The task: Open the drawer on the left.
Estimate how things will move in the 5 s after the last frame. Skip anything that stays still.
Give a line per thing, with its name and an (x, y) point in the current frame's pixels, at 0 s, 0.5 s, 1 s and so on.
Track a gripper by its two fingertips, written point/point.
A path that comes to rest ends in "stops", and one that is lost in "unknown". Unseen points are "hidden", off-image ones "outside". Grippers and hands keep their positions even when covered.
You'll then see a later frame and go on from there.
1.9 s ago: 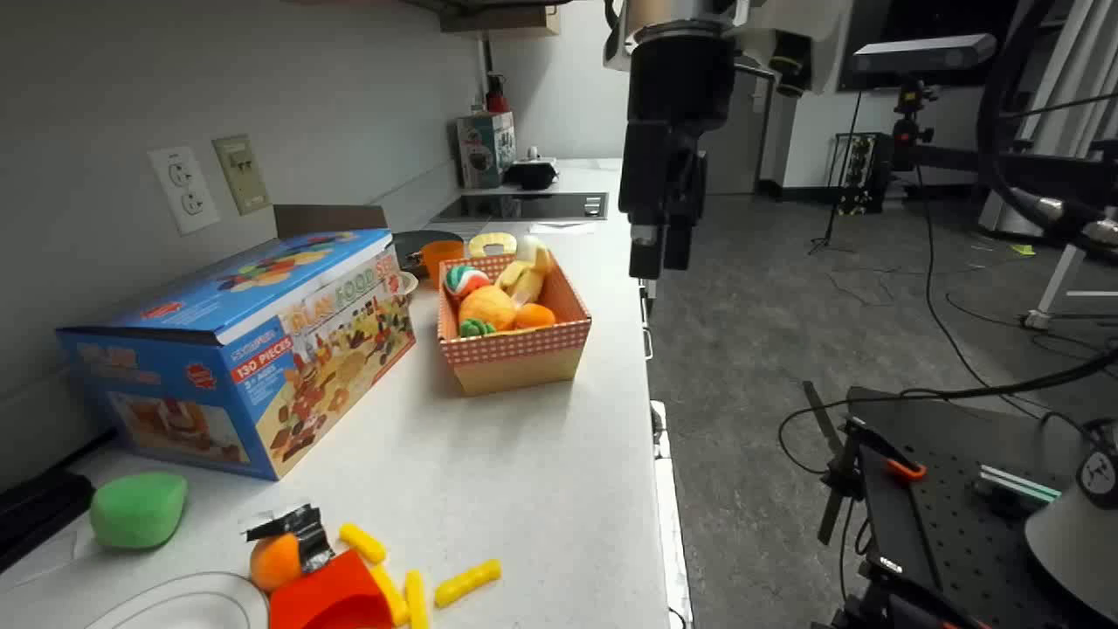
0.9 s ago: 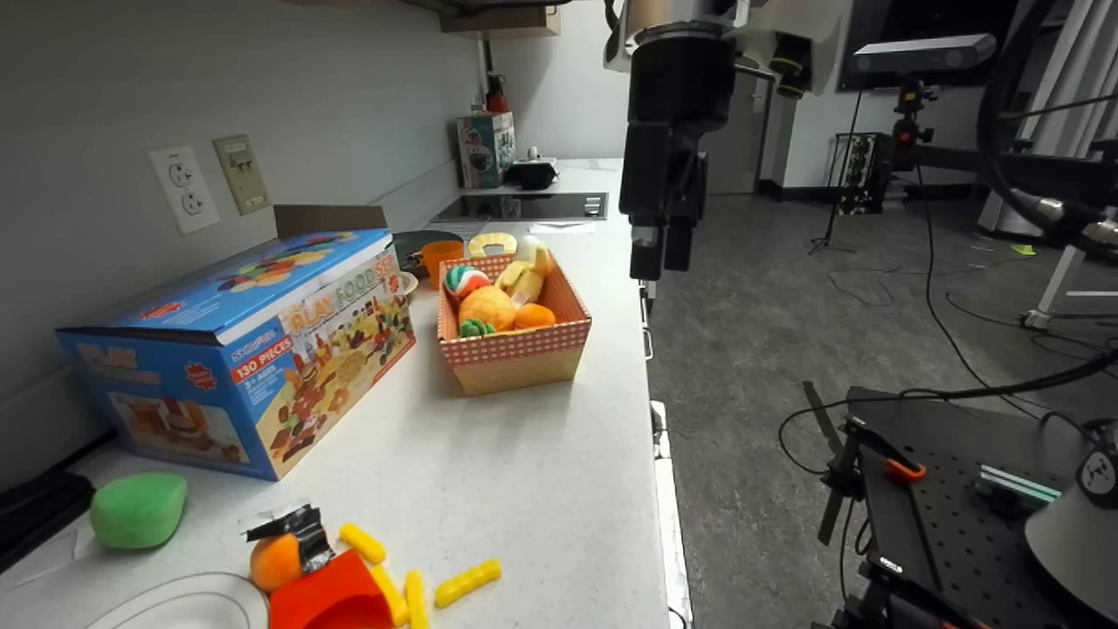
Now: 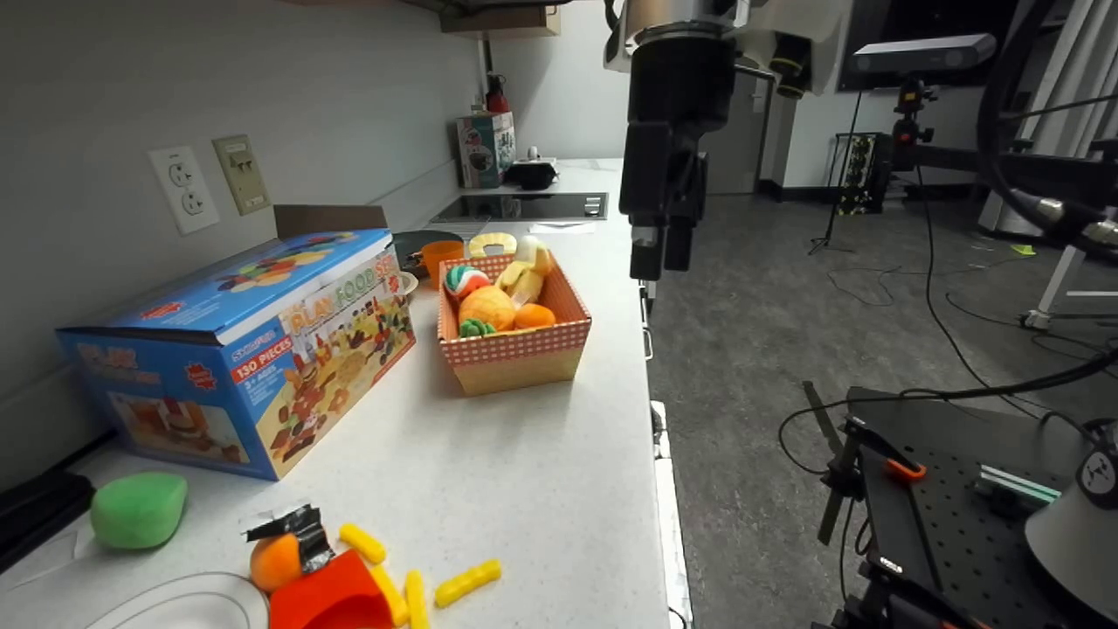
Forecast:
gripper: (676, 269)/(648, 280) (678, 252)/(650, 265) (694, 211)/(663, 222) (696, 206)/(661, 217) (696, 206)/(660, 217) (716, 228)/(679, 239) (717, 251)/(678, 258) (714, 274)/(675, 282) (712, 273)/(673, 281) (730, 287)/(690, 295) (732, 310)/(692, 317)

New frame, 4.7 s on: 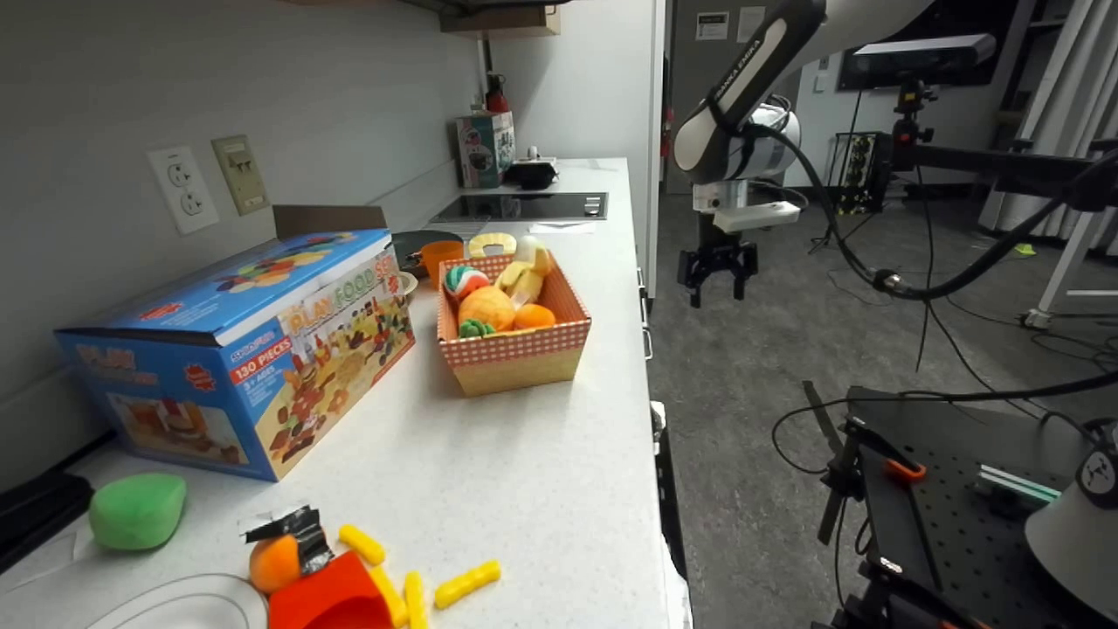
white drawer with wooden front: (645, 342) (645, 342) (645, 342) (645, 342) (645, 342) (645, 342) (645, 342) (645, 342) (649, 346) (657, 350) (667, 355)
gripper: (738, 297)/(698, 306) (722, 322)/(682, 327) (704, 327)/(664, 330) (704, 328)/(665, 331) (710, 332)/(669, 330) (700, 345)/(660, 337) (689, 351)/(650, 341) (687, 356)/(648, 346) (696, 355)/(657, 346) (711, 355)/(672, 346) (728, 355)/(687, 346)

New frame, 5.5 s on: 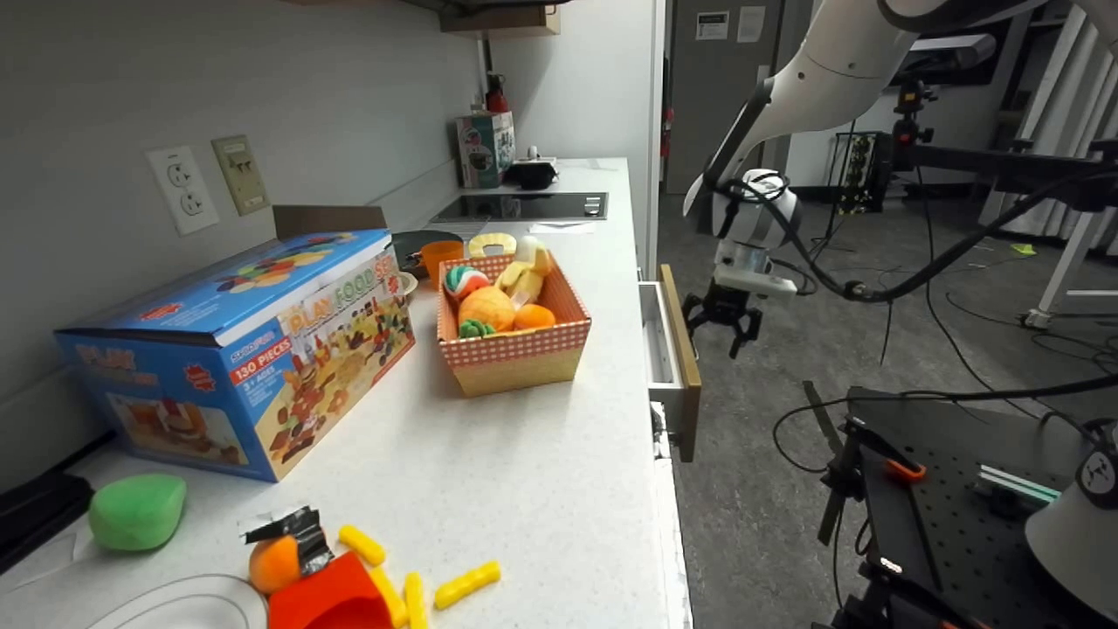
gripper: (732, 355)/(690, 346) (731, 342)/(690, 333) (741, 338)/(700, 331) (769, 333)/(731, 335) (779, 336)/(743, 344) (781, 340)/(751, 358) (792, 343)/(772, 372) (792, 343)/(772, 372) (760, 308)/(741, 336) (714, 275)/(696, 303) (695, 266)/(678, 294)

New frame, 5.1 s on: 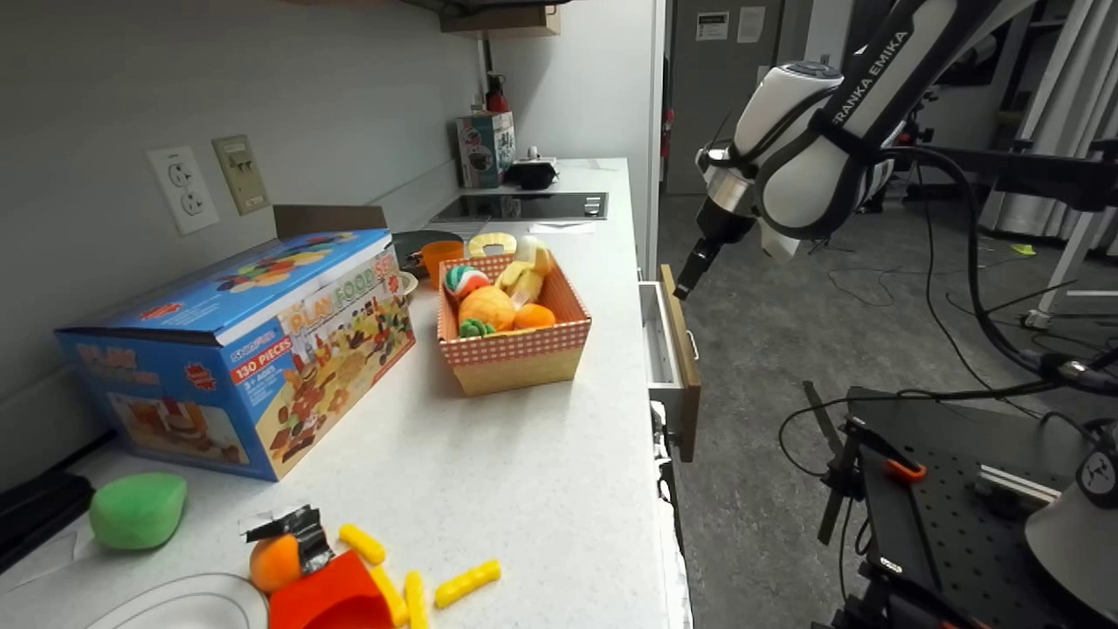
white drawer with wooden front: (671, 356) (671, 356) (671, 356) (671, 356) (671, 356) (671, 356) (671, 356) (680, 358) (692, 360) (715, 362) (720, 362)
purple toy fruit: hidden hidden hidden hidden hidden hidden hidden hidden (660, 322) (696, 323) (701, 323)
gripper: (695, 267)/(678, 295) (684, 274)/(671, 304) (685, 279)/(673, 309) (681, 278)/(668, 308) (671, 284)/(660, 315) (667, 297)/(661, 327) (664, 305)/(659, 334) (669, 312)/(667, 342) (704, 316)/(704, 346) (744, 316)/(747, 347) (754, 312)/(759, 343)

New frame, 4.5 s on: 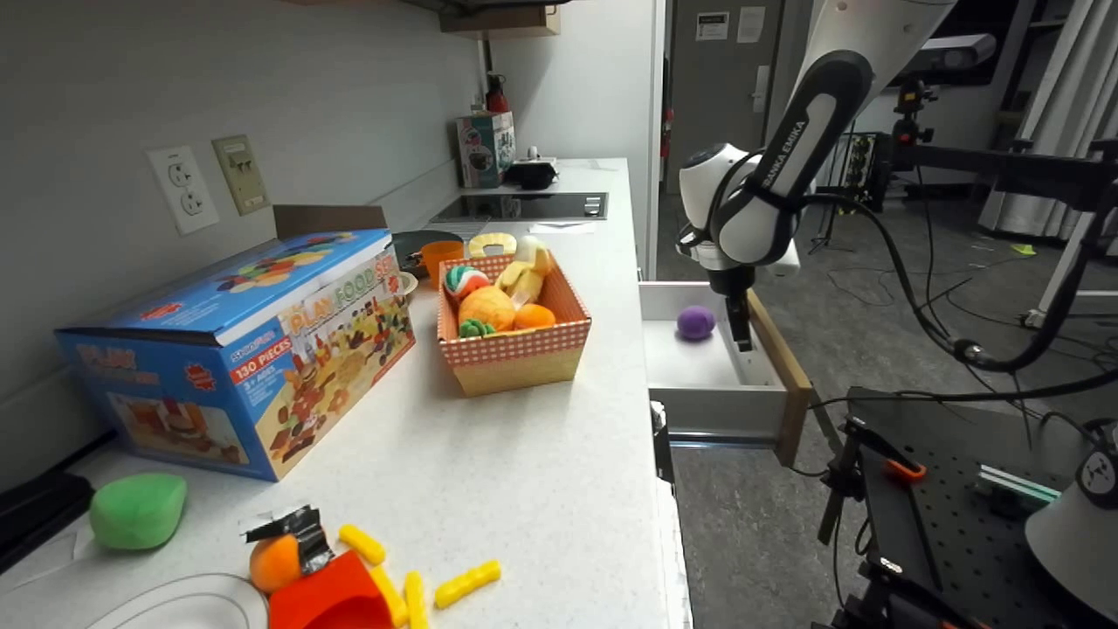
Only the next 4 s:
gripper: (742, 316)/(746, 347) (755, 313)/(759, 344) (722, 289)/(724, 321) (702, 267)/(699, 298) (714, 261)/(709, 291) (723, 265)/(718, 294) stops

